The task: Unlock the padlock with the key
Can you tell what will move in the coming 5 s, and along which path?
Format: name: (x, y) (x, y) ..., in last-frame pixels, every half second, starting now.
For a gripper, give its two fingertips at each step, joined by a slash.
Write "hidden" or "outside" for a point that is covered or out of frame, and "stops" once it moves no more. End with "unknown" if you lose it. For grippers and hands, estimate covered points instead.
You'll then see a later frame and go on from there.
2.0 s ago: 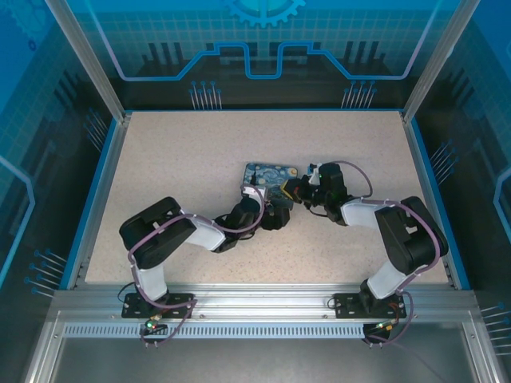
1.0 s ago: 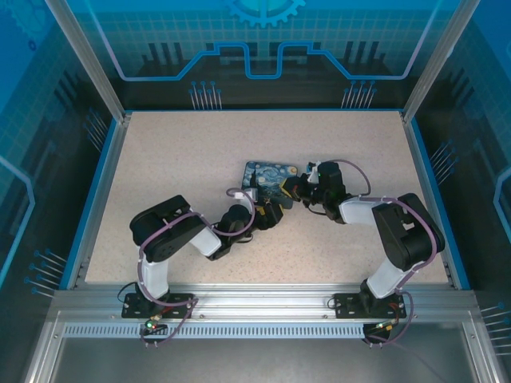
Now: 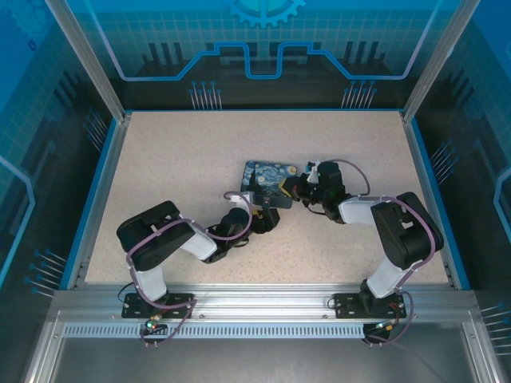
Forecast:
robot's left gripper: (260, 212)/(276, 211) (255, 205)/(275, 206) (263, 201)/(282, 203) (268, 202)/(286, 202) (267, 203)/(282, 201) (267, 204)/(279, 201) (266, 205)/(278, 202) (264, 203)/(274, 201) (264, 203)/(271, 201) stops

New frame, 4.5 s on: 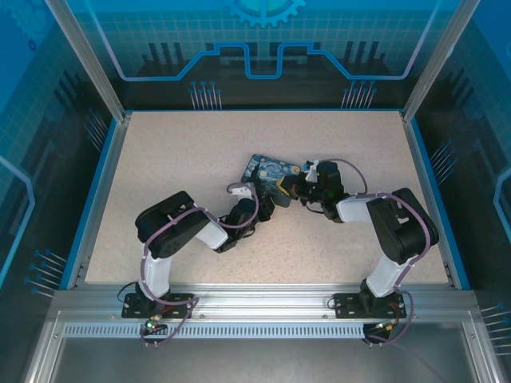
small teal padlock: (264, 199) (266, 199) (269, 199) (271, 199) (269, 195) (270, 193) stops
robot's left gripper: (265, 202)/(270, 200) (267, 201)/(268, 200) (265, 201)/(266, 200) (271, 204)/(272, 202) (270, 196)/(271, 194) (274, 194)/(274, 193) stops
robot's right gripper: (278, 184)/(279, 184) (278, 183)/(278, 183) (285, 187)/(285, 187) (293, 208)/(293, 208) (290, 208)/(290, 209) (289, 207)/(289, 207) (290, 204)/(290, 204) (288, 202)/(288, 202) (288, 200)/(288, 200) stops

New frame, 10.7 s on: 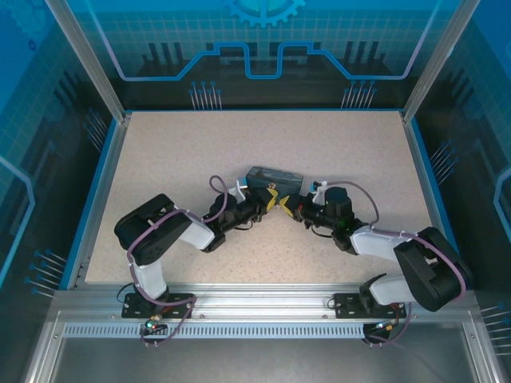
small teal padlock: (272, 195) (275, 197) (274, 199) (274, 199) (272, 198) (269, 198) (269, 204) (270, 210) (269, 211) (269, 211) hidden
robot's left gripper: (276, 195)/(276, 194) (278, 198)/(279, 196) (277, 199)/(277, 198) (278, 200)/(278, 199) (276, 198)/(276, 196) (272, 199)/(272, 197) (273, 208)/(273, 207) (271, 209)/(272, 208) stops
robot's right gripper: (281, 202)/(282, 202) (289, 198)/(289, 198) (286, 201)/(286, 202) (287, 202)/(287, 203) (282, 198)/(282, 199) (277, 199)/(277, 199) (275, 194)/(280, 207) (283, 206)/(296, 215) (280, 221)/(292, 218) (276, 220)/(285, 213) (275, 219)/(283, 212)

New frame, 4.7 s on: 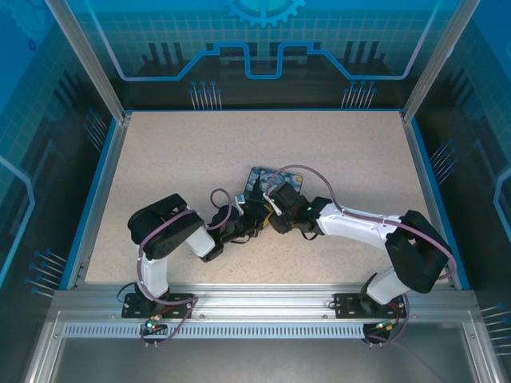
blue Starry Night tin box: (271, 191) (270, 190) (269, 189) (269, 190) (269, 190) (268, 190) (267, 190) (268, 191) (267, 188) (264, 186) (260, 184)
robot's left gripper: (272, 213)/(272, 211) (269, 211)/(270, 209) (270, 211)/(270, 209) (271, 210)/(271, 209) (270, 212)/(270, 211) (270, 214)/(270, 212) (269, 213)/(269, 211) (269, 213)/(269, 212) (266, 221)/(268, 213) (259, 212)/(267, 201) (230, 200)/(250, 190)
robot's right gripper: (276, 220)/(284, 213) (275, 217)/(281, 211) (276, 215)/(277, 214) (271, 215)/(279, 212) (276, 218)/(283, 213) (274, 219)/(281, 213) (273, 217)/(275, 215) (271, 213)/(280, 211) (268, 209)/(278, 209) (269, 192)/(280, 193) (276, 194)/(289, 197)

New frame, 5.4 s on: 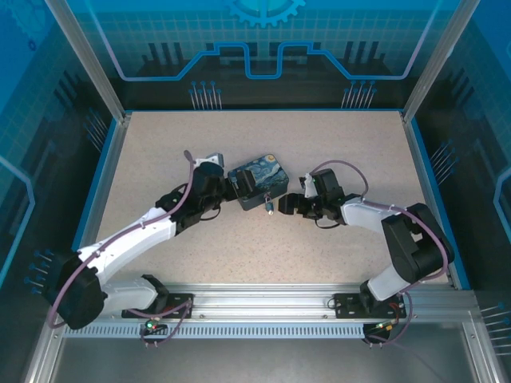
small teal padlock: (269, 206) (269, 206) (269, 206) (269, 206) (269, 206) (270, 207) (271, 207) (273, 207) (275, 207) (278, 201) (283, 191)
small metal key: (271, 212) (271, 212) hidden hidden hidden (270, 214) (271, 214) (272, 214) (273, 213) (275, 206) (280, 196)
robot's left gripper: (225, 186)/(250, 178) (221, 190)/(246, 181) (221, 192)/(247, 183) (221, 192)/(246, 183) (222, 191)/(247, 182) (220, 193)/(245, 184) (213, 197)/(239, 189) (218, 197)/(244, 189) (221, 198)/(246, 190) stops
robot's right gripper: (279, 207)/(296, 210) (276, 211)/(286, 212) (267, 208)/(275, 208) (264, 208)/(271, 208) (267, 209)/(271, 209) (271, 212)/(272, 212) (272, 213)/(273, 213) (273, 212)/(274, 212) (275, 210)/(276, 210) (279, 203)/(279, 203) (287, 191)/(288, 192)

